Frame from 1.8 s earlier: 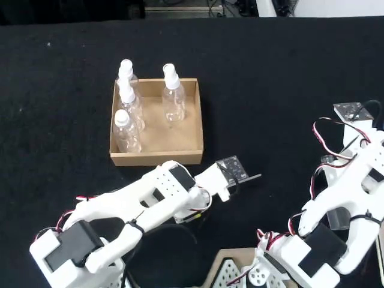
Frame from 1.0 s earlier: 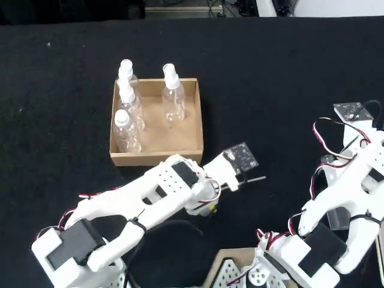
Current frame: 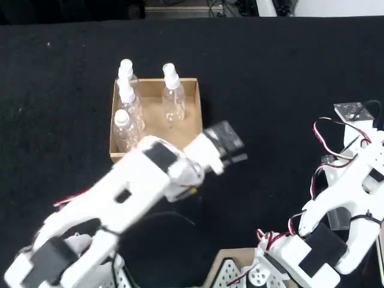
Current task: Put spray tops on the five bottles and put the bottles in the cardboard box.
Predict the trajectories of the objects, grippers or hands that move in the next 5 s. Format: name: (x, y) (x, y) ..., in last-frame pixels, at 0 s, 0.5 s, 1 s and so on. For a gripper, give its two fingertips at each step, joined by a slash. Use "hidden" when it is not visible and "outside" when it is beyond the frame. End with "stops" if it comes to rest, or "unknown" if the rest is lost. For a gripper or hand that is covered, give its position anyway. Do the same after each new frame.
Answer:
white spray top with tube: (195, 173) (125, 98) (41, 131) (46, 177) (62, 197) (59, 202) (64, 200) (64, 200) (53, 206) (19, 203) hidden
clear plastic bottle: (335, 194) (329, 188) (265, 167) (239, 167) stops
left gripper: (185, 173)/(193, 186) (115, 107)/(128, 115) (34, 140)/(49, 145) (38, 183)/(50, 189) (45, 197)/(53, 207) (24, 191)/(28, 201) (24, 158)/(40, 169) (43, 173)/(67, 182) (41, 192)/(56, 191) (13, 185)/(27, 185) (10, 187)/(27, 190)
right gripper: (323, 184)/(347, 181) (318, 177)/(341, 176) (253, 156)/(277, 156) (227, 158)/(251, 158) stops

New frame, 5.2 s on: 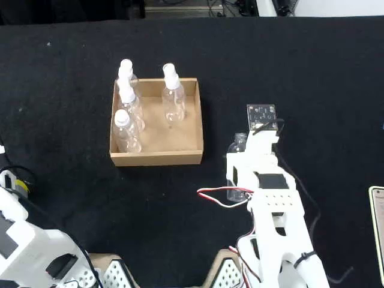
white spray top with tube: hidden hidden (21, 168) (98, 112) (175, 57) (202, 45) (205, 52) (206, 69) (197, 101) (231, 101) (277, 92)
clear plastic bottle: (238, 168) (240, 166) (238, 162) (223, 152) (208, 141) (205, 139) (205, 139) (205, 139) (205, 139) (235, 131) (272, 121)
left gripper: (9, 187)/(26, 192) (4, 167)/(18, 169) (15, 141)/(28, 140) (90, 89)/(110, 91) (165, 37)/(192, 41) (192, 24)/(221, 29) (198, 31)/(224, 36) (200, 51)/(224, 56) (187, 87)/(214, 92) (148, 109)/(173, 109) (104, 127)/(125, 120)
right gripper: (226, 159)/(250, 159) (227, 155)/(253, 155) (224, 150)/(251, 148) (205, 142)/(234, 135) (186, 134)/(216, 121) (182, 132)/(213, 118) (182, 132)/(213, 118) (182, 132)/(213, 118) (182, 132)/(213, 118) (214, 121)/(245, 113) (255, 108)/(285, 108)

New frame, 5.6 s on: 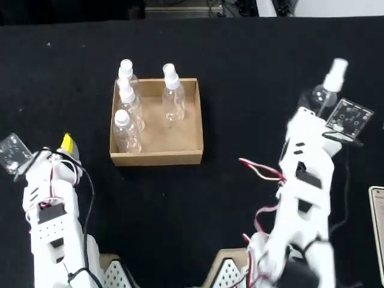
white spray top with tube: (332, 82) (347, 99) (339, 107) (335, 107) (336, 110) stops
clear plastic bottle: (317, 109) (333, 122) (329, 128) stops
left gripper: (52, 149)/(67, 134) (65, 143)/(87, 130) stops
right gripper: (304, 92)/(334, 102) (322, 103)/(349, 115) (318, 111)/(345, 121) (316, 108)/(343, 119) (316, 108)/(353, 128) (317, 107)/(357, 126) (318, 107)/(356, 122) (318, 108)/(350, 121) (317, 108)/(344, 120) stops

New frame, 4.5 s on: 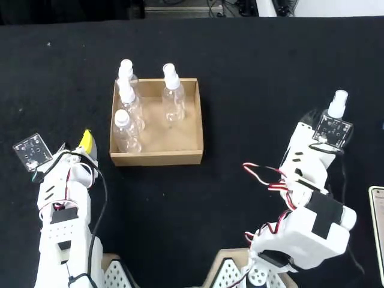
white spray top with tube: (335, 110) (335, 110) (329, 115) (318, 114) (271, 98) (197, 98) (184, 106) (187, 109) (189, 109) (189, 110) (185, 113)
clear plastic bottle: (328, 129) (328, 129) (324, 134) (312, 135) (266, 122) (195, 120) (184, 127) (187, 128) (188, 128) (189, 129) (186, 131)
right gripper: (317, 109)/(343, 119) (317, 109)/(343, 119) (311, 114)/(339, 123) (299, 114)/(327, 122) (249, 102)/(281, 104) (175, 104)/(207, 98) (166, 114)/(194, 107) (169, 117)/(196, 111) (171, 117)/(204, 110) (171, 117)/(211, 108) (169, 117)/(210, 107)

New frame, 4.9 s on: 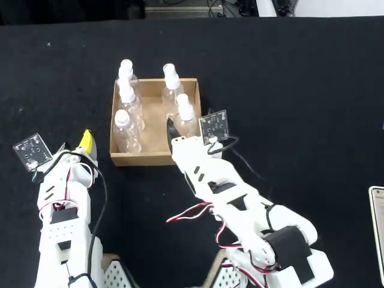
left gripper: (65, 143)/(88, 130) (65, 143)/(88, 130) (65, 143)/(88, 130) (65, 143)/(88, 130) (64, 144)/(86, 131) (62, 148)/(76, 141) (60, 150)/(67, 147) (61, 151)/(68, 149) (71, 185)/(78, 186) (73, 198)/(79, 199) (81, 197)/(87, 198)
right gripper: (169, 118)/(210, 108) (169, 113)/(210, 103) (168, 104)/(211, 94) (167, 92)/(214, 81) (179, 81)/(223, 71) (214, 123)/(240, 118) (241, 162)/(253, 161) (242, 181)/(250, 181) (246, 192)/(253, 192) stops

